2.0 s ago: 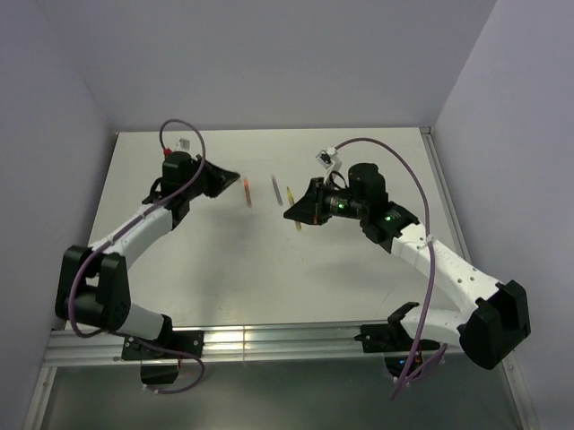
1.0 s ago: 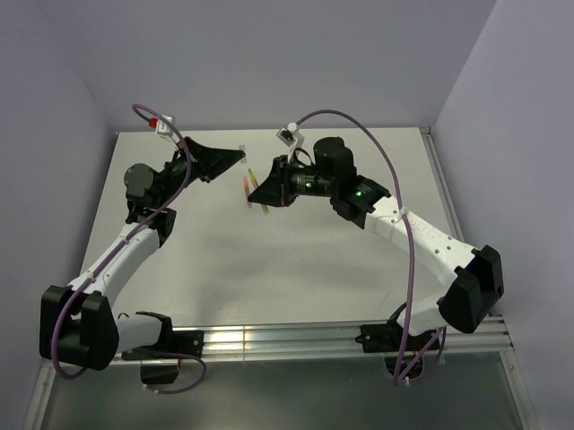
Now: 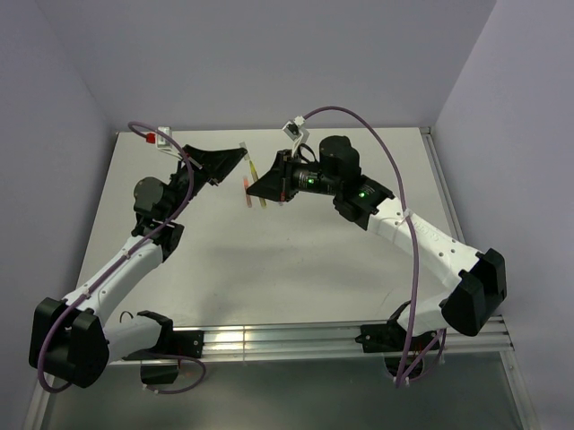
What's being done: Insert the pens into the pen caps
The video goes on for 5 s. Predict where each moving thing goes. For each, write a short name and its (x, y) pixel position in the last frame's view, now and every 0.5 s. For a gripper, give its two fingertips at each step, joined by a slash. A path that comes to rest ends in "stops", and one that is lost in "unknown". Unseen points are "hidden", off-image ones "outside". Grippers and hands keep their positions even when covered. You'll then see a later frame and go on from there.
yellow pen: (257, 185) (257, 185) (257, 186) (257, 186) (258, 185) (260, 183) (263, 185) (266, 187) (270, 189) (273, 191) (276, 193)
clear pen cap: (245, 151) (245, 151) (246, 151) (248, 152) (249, 153) (250, 154) (255, 156) (259, 160) (263, 165) (267, 169) (271, 171)
robot's left gripper: (243, 149)/(244, 149) (244, 149)/(244, 149) (246, 150)/(246, 150) (247, 150)/(247, 150) (248, 151)/(248, 151) (249, 151)/(249, 151) (256, 154)/(256, 154) (260, 162)/(260, 162) (264, 164)/(264, 164) (267, 168)/(267, 168) (273, 171)/(273, 171)
robot's right gripper: (248, 190)/(249, 189) (247, 191)/(249, 190) (246, 192)/(248, 192) (246, 192)/(248, 191) (248, 191)/(249, 191) (250, 189)/(252, 188) (254, 191)/(256, 190) (257, 191)/(258, 191) (259, 192)/(261, 191) (263, 195)/(264, 194) (267, 197)/(268, 196)

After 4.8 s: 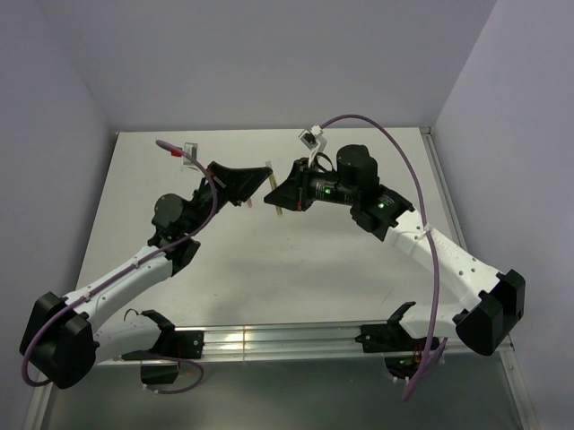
yellow pen: (275, 192) (278, 194) (280, 196) (283, 198) (285, 200) (286, 202) (288, 204) (290, 208) (292, 207) (300, 181) (311, 154)
clear pen cap: (270, 170) (273, 172) (276, 174) (278, 176) (281, 178) (282, 180) (284, 183) (284, 186) (288, 186) (299, 161) (313, 136)
robot's left gripper: (271, 170)/(271, 170) (274, 172)/(274, 172) (277, 174)/(277, 174) (280, 177)/(280, 177) (283, 179)/(283, 179) (284, 181)/(284, 182) (284, 185)/(285, 185) (286, 189)/(286, 189) (288, 191)/(288, 191) (305, 231)/(306, 232) (241, 168)/(250, 167)
robot's right gripper: (265, 196)/(267, 196) (268, 198)/(270, 197) (270, 200)/(271, 199) (272, 202)/(274, 201) (275, 203)/(277, 202) (277, 205)/(278, 204) (278, 208)/(279, 207) (280, 211)/(281, 210) (282, 212)/(283, 211) (296, 162)/(297, 162) (308, 160)/(310, 161)

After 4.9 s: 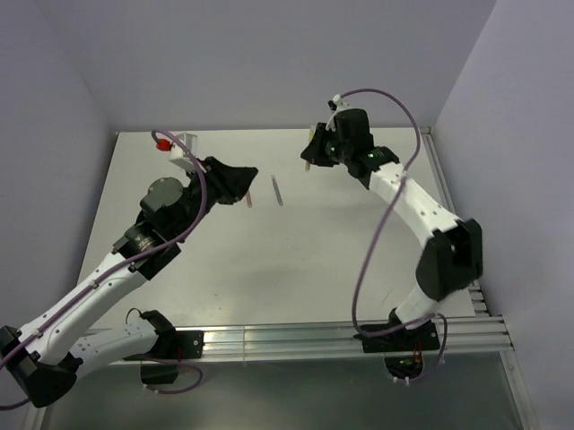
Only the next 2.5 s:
yellow pen: (309, 150) (321, 177) (309, 183) (289, 183) (279, 183) (279, 183)
clear pen cap: (312, 132) (321, 165) (309, 171) (288, 171) (277, 172) (277, 172)
robot's left gripper: (247, 169)/(256, 168) (228, 173)/(237, 171) (224, 178)/(233, 177) (223, 178)/(232, 177) (218, 181)/(228, 181) (214, 184)/(224, 184)
robot's right gripper: (303, 155)/(305, 156) (319, 183)/(322, 183) (319, 186)/(326, 187) (321, 186)/(330, 187) (340, 153)/(365, 157) (347, 170)/(373, 175)

